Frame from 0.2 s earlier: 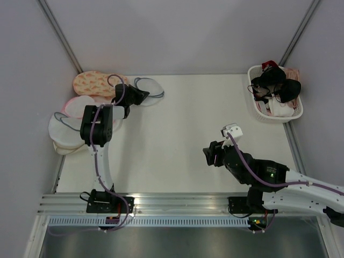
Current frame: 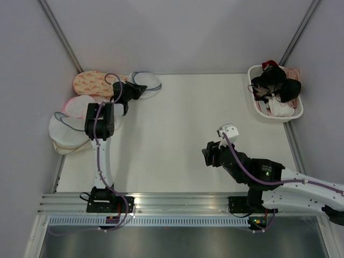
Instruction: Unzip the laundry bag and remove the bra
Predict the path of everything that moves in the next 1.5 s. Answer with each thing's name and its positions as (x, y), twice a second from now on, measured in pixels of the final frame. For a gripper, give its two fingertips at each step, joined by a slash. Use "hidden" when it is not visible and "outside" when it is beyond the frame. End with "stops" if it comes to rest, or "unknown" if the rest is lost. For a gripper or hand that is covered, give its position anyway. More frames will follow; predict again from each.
robot's left gripper: (146, 87)/(146, 87) (137, 85)/(138, 75) (143, 96)/(149, 87) (158, 136)/(168, 135)
robot's right gripper: (203, 150)/(214, 146) (200, 154)/(213, 150) (202, 151)/(221, 146) (212, 148)/(231, 144)

